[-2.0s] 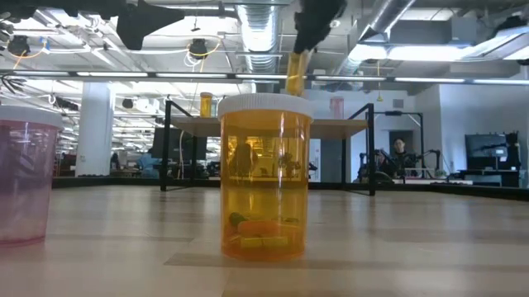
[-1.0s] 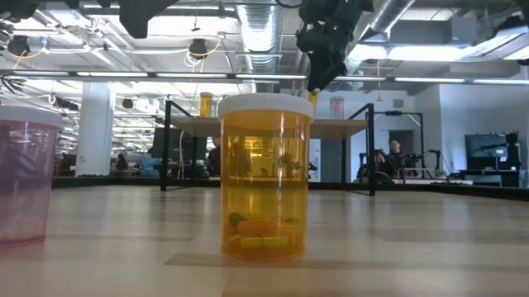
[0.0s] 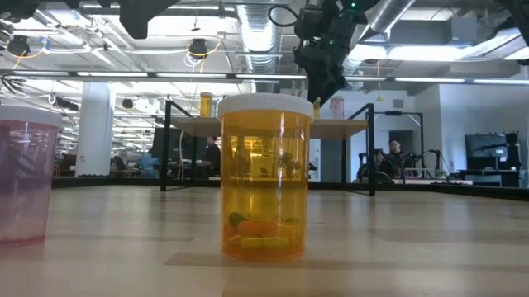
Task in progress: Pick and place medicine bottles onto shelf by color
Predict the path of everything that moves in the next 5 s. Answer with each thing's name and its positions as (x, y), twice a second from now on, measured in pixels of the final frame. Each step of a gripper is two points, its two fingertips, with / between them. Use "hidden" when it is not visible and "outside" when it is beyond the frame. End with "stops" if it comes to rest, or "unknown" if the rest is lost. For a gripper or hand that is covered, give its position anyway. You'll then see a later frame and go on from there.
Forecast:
robot's left gripper: outside (184, 1)/outside stops
robot's right gripper: (308, 104)/(316, 109) (308, 79)/(316, 87) (326, 20)/(328, 34) outside/(420, 6) outside outside outside outside outside outside outside

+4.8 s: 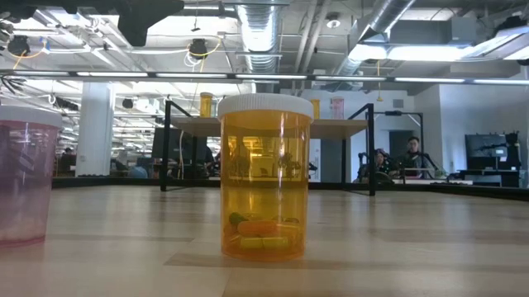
pink pill bottle: hidden hidden hidden hidden (400, 58) (305, 49) (289, 72) hidden (298, 106) stops
robot's left gripper: (183, 4)/outside (183, 4)/outside (183, 4)/outside outside (182, 40)/(175, 9) (182, 41)/(175, 9) (181, 41)/(175, 9) (181, 43)/(175, 12) (181, 44)/(174, 12) (180, 42)/(170, 8) (182, 33)/outside
robot's right gripper: outside outside outside outside (400, 49)/(392, 64) (300, 46)/(302, 54) (284, 72)/(288, 77) (292, 98)/(296, 101) (292, 99)/(297, 103) (297, 81)/(302, 86) outside/(317, 6)

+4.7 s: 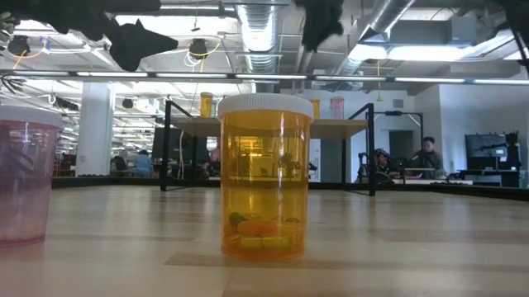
large amber pill bottle: (264, 177) (264, 177) (264, 177) (264, 177) (264, 177) (264, 177) (263, 175) (268, 135) (258, 60) (260, 53) (270, 85)
robot's left gripper: (177, 43)/(162, 8) (182, 31)/outside (184, 25)/outside (183, 28)/outside (183, 28)/outside (183, 29)/outside (183, 28)/outside (184, 31)/outside (178, 23)/outside (173, 25)/outside (174, 27)/outside
robot's right gripper: (303, 51)/(308, 58) outside outside outside/(272, 38) (266, 2)/(245, 78) (255, 102)/(244, 137) (271, 161)/(258, 169) (265, 153)/(256, 161) (259, 28)/(256, 50) (253, 53)/(261, 63) (267, 77)/(274, 83)

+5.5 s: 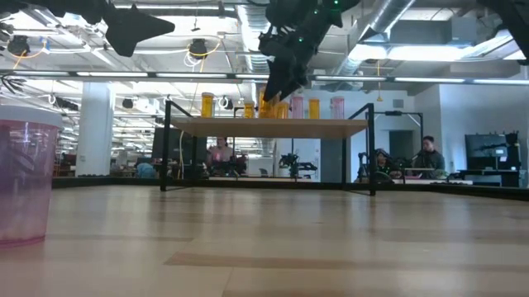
pink pill bottle: (22, 175) (22, 175) (22, 175) (22, 175) (22, 175) (22, 175) (22, 175) (22, 175) (25, 174) (29, 172) (84, 96)
robot's left gripper: (174, 27)/outside (174, 27)/outside (173, 27)/outside (169, 31)/outside (168, 27)/outside (132, 20)/outside (111, 100)/outside (94, 129)/outside (83, 136)/outside (73, 135)/(22, 122) (97, 65)/(58, 48)
robot's right gripper: (266, 102)/(273, 106) (266, 102)/(274, 106) (267, 89)/(276, 95) (275, 67)/(283, 74) outside/(290, 9) outside outside outside outside outside outside

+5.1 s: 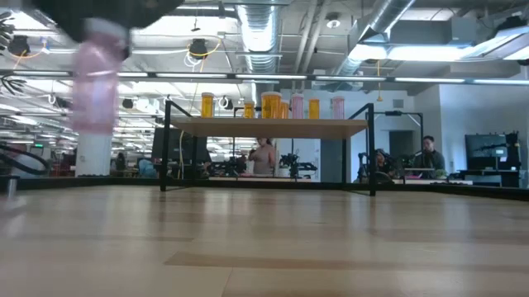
pink pill bottle: (98, 77) (212, 16) (228, 50) (240, 82) (239, 99) (235, 106) (233, 106) (234, 112) (238, 116) stops
robot's left gripper: (117, 56)/(87, 43) (207, 5)/outside (225, 40)/(225, 35) (236, 75)/(237, 73) (237, 96)/(238, 94) (233, 104)/(234, 102) (231, 102)/(233, 101) (232, 99)/(235, 96) (230, 100)/(235, 97) (229, 101)/(233, 99) (227, 101)/(241, 97)
robot's right gripper: outside outside (346, 1)/(349, 13) outside/(354, 8) outside/(364, 10) outside/(363, 12) outside/(362, 11) stops

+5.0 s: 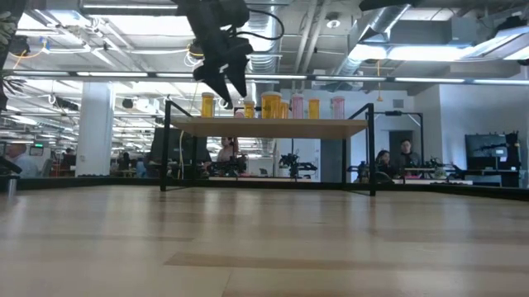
pink pill bottle: (239, 116) (239, 116) (234, 116) (232, 116) (233, 116) (237, 102) (240, 50) hidden hidden hidden hidden
robot's left gripper: (227, 101)/(241, 97) (231, 112)/(244, 108) (227, 120)/(240, 117) (225, 123)/(235, 122) (228, 122)/(232, 122) (228, 105)/(233, 105) (233, 60)/(237, 58) (233, 2)/outside outside outside outside
robot's right gripper: outside/(360, 9) outside/(360, 8) outside/(360, 8) outside/(359, 6) outside/(359, 6) outside/(358, 5) outside/(356, 2) outside outside outside outside

